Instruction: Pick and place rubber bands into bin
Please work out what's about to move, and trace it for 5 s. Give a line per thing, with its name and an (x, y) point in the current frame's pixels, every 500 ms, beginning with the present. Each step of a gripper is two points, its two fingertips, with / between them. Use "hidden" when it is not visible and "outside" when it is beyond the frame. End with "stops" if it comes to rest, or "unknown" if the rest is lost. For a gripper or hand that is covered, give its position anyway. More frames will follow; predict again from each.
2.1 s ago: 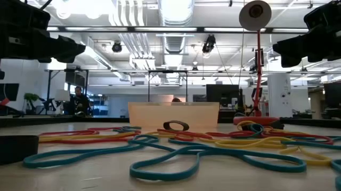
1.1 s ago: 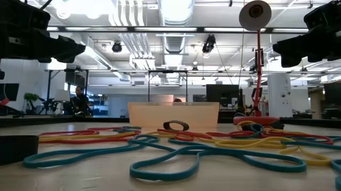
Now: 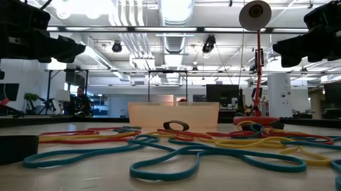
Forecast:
robot's left gripper: (85, 56)/(78, 55) (85, 55)/(78, 54) (86, 27)/(78, 20) (85, 18)/(77, 11) (88, 25)/(80, 18) (98, 48)/(95, 43) (102, 55)/(99, 50) (104, 58)/(102, 54) (107, 62)/(106, 58) (110, 63)/(109, 60) (112, 63)/(111, 60)
robot's right gripper: (276, 46)/(272, 48) (276, 46)/(272, 48) (276, 46)/(272, 48) (276, 45)/(272, 47) (275, 28)/(272, 31) (275, 29)/(271, 32) (264, 43)/(263, 46) (269, 82)/(267, 84) (263, 98)/(262, 99) (267, 106)/(265, 108) (274, 110)/(270, 113)

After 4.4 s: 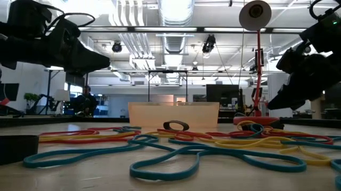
wide black rubber band: (276, 125) (276, 125) (276, 125) (274, 125) (267, 119) (230, 90) (207, 92) (187, 95) (189, 109) (190, 121) (188, 122)
robot's left gripper: (110, 63)/(109, 60) (112, 64)/(111, 60) (113, 64)/(112, 61) (113, 65)/(112, 62) (113, 65)/(112, 62) (113, 65)/(112, 62) (114, 60)/(113, 56) (114, 60)/(113, 57) (114, 67)/(114, 63) (120, 64)/(116, 60) (155, 92)/(152, 92)
robot's right gripper: (268, 106)/(266, 108) (271, 107)/(269, 110) (275, 113)/(269, 114) (277, 128)/(273, 129) (266, 126)/(264, 126) (230, 87)/(230, 87) (203, 82)/(203, 82) (186, 96)/(188, 95) (192, 93)/(194, 91) (196, 82)/(191, 86) (247, 74)/(239, 80)

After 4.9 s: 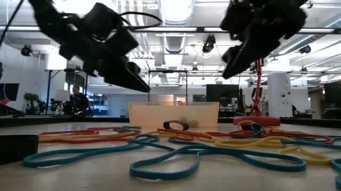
wide black rubber band: (176, 126) (176, 126) (176, 126) (176, 126) (176, 126) (176, 106) (173, 78) (167, 86) (161, 93) hidden hidden
robot's left gripper: (148, 90)/(145, 89) (170, 102)/(167, 103) (178, 112)/(175, 117) (179, 122)/(177, 128) (178, 125)/(177, 126) (182, 111)/(182, 111) (173, 68)/(173, 68) (161, 86)/(161, 86) (159, 87)/(160, 88) (155, 87)/(155, 89) (125, 72)/(122, 71)
robot's right gripper: (236, 71)/(227, 79) (271, 69)/(263, 73) (278, 83)/(271, 85) (275, 81)/(267, 83) (277, 83)/(269, 85) (278, 84)/(270, 87) (273, 82)/(266, 85) (267, 80)/(262, 83) (267, 80)/(261, 83) (267, 80)/(261, 83) (263, 101)/(252, 97)

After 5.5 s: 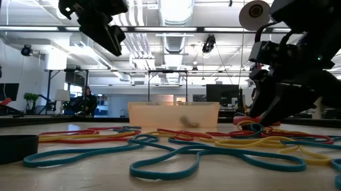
yellow rubber band: (267, 129) (267, 129) (260, 119) (240, 92) (219, 65) (203, 71) (195, 93) (193, 105) (190, 117) (189, 125) (189, 125)
robot's left gripper: (119, 55)/(116, 53) (114, 67)/(110, 65) (117, 65)/(114, 63) (122, 62)/(118, 60) (125, 60)/(122, 58) (134, 61)/(131, 60) (134, 68)/(132, 66) (131, 75)/(128, 74) (116, 116)/(113, 117) (131, 112)/(130, 113) (130, 124)/(130, 124)
robot's right gripper: (259, 125)/(250, 119) (252, 126)/(249, 124) (248, 108)/(248, 108) (234, 55)/(234, 55) (219, 23)/(219, 23) (197, 51)/(197, 51) (192, 79)/(192, 79) (194, 74)/(192, 76) (218, 57)/(211, 62) (230, 45)/(221, 50) (236, 45)/(227, 51)

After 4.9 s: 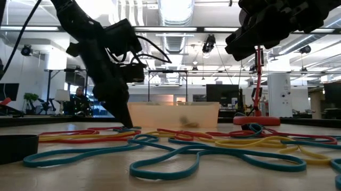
teal rubber band: (127, 129) (127, 129) (127, 127) (127, 129) (127, 129) (127, 129) (127, 129) (128, 129) (130, 127) (137, 113) (147, 88)
red rubber band: (113, 130) (113, 130) (113, 130) (113, 130) (113, 130) (113, 130) (113, 130) (113, 130) (113, 130) (115, 130) (129, 122)
robot's left gripper: (129, 124)/(129, 125) (129, 125)/(129, 125) (134, 111)/(134, 111) (134, 94)/(134, 94) (130, 118)/(130, 118) (128, 119)/(128, 120) (130, 127)/(130, 128) (130, 127)/(130, 128) (134, 120)/(134, 120) (143, 95)/(143, 95) (153, 61)/(153, 61)
robot's right gripper: (235, 45)/(227, 51) (237, 48)/(229, 53) (236, 48)/(229, 53) (236, 49)/(230, 53) (235, 48)/(230, 52) (235, 48)/(230, 52) (235, 49)/(231, 53) (236, 51)/(232, 54) stops

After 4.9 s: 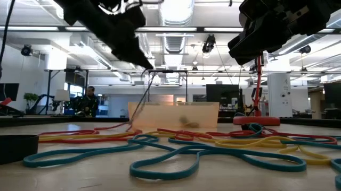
teal rubber band: (143, 95) (163, 60) (161, 86) (171, 88) (171, 88) (170, 88) (173, 80) (175, 74) stops
red rubber band: (121, 128) (160, 100) (173, 116) (171, 126) (171, 127) (171, 126) (172, 124) stops
robot's left gripper: (151, 67)/(151, 67) (167, 33)/(167, 33) (157, 67)/(157, 67) (169, 55)/(169, 55) (169, 55)/(169, 55) (169, 54)/(169, 54) (172, 46)/(172, 46) (175, 39)/(175, 39) stops
robot's right gripper: (234, 53)/(230, 55) (234, 52)/(230, 54) (233, 50)/(229, 53) (219, 62)/(216, 64) (190, 109)/(188, 109) (187, 114)/(188, 115) (186, 114)/(188, 115) (185, 112)/(187, 114) (181, 107)/(183, 109) (178, 123)/(180, 124) (181, 127)/(182, 127)

